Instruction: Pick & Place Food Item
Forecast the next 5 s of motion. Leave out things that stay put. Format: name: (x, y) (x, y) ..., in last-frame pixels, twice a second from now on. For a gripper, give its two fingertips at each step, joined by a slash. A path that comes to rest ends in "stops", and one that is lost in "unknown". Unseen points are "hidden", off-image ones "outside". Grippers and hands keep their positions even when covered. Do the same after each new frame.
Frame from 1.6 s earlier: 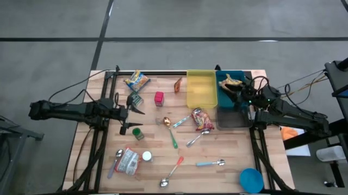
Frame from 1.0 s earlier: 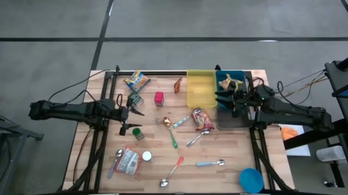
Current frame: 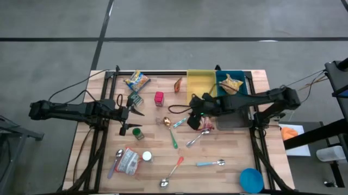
robot's right gripper: (189, 114)/(192, 109) (190, 117)/(196, 111) (191, 120)/(199, 111) (191, 120)/(198, 112) (193, 121)/(199, 114) (195, 118)/(196, 116) (197, 117)/(197, 117) (195, 115)/(195, 115) (203, 109)/(203, 109) (213, 97)/(213, 96) (223, 86)/(224, 86)

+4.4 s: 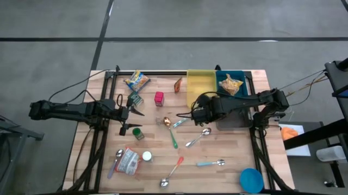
robot's right gripper: (212, 100)/(212, 100) (220, 87)/(220, 87) (233, 79)/(233, 79) (228, 84)/(228, 84) (227, 88)/(229, 87) (223, 86)/(231, 83) (213, 87)/(220, 83) (210, 98)/(216, 92) (214, 104)/(219, 98) stops

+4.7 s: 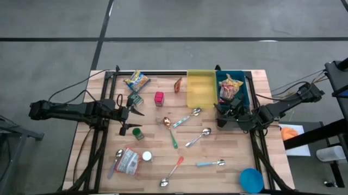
robot's left gripper: (144, 116)/(142, 126) (144, 116)/(142, 126) (144, 116)/(142, 125) (139, 112)/(141, 117) (131, 121)/(137, 123) (121, 139)/(130, 140) (121, 147)/(130, 146) (125, 154)/(134, 152) (128, 156)/(133, 155) (131, 156)/(131, 156) (134, 151)/(134, 151)

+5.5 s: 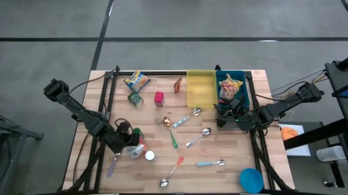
silver and red snack bag: (135, 148) (144, 136) (151, 126) (168, 114) (188, 113) (201, 114) (203, 115) (205, 116) (207, 118) stops
robot's left gripper: (138, 142)/(139, 142) (145, 135)/(145, 135) (151, 120)/(152, 120) (170, 110)/(170, 110) (189, 111)/(189, 111) (203, 112)/(203, 113) (204, 113)/(204, 115) (203, 109)/(205, 119) (201, 104)/(203, 115) (179, 100)/(181, 111) (152, 100)/(153, 112)

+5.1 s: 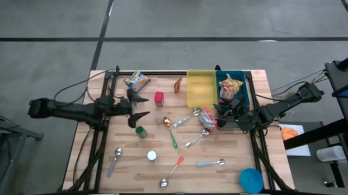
robot's left gripper: (149, 101)/(150, 112) (142, 100)/(143, 112) (142, 101)/(143, 112) (142, 101)/(143, 112) (143, 103)/(144, 114) (144, 104)/(144, 115) (144, 105)/(145, 116) (144, 109)/(144, 120) stops
robot's right gripper: (214, 104)/(219, 98) (214, 104)/(219, 98) (214, 104)/(219, 98) (214, 104)/(219, 98) (214, 104)/(219, 98) (214, 104)/(219, 98) (214, 104)/(219, 98) (210, 112)/(214, 105) (209, 118)/(212, 110) (212, 123)/(216, 117) (212, 121)/(215, 114)

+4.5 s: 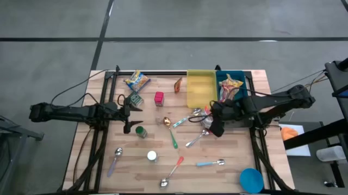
silver and red snack bag: (208, 119) (208, 119) (208, 119) (208, 119) (208, 120) (208, 120) (208, 119) (211, 116) (220, 114) hidden hidden
robot's right gripper: (212, 123)/(216, 117) (212, 121)/(215, 114) (214, 125)/(216, 118) (213, 126)/(214, 119) (213, 127)/(214, 120) (213, 123)/(214, 121) (213, 118)/(213, 118) (214, 117)/(214, 116) (224, 104)/(224, 104) (231, 94)/(231, 94) (244, 89)/(245, 89)

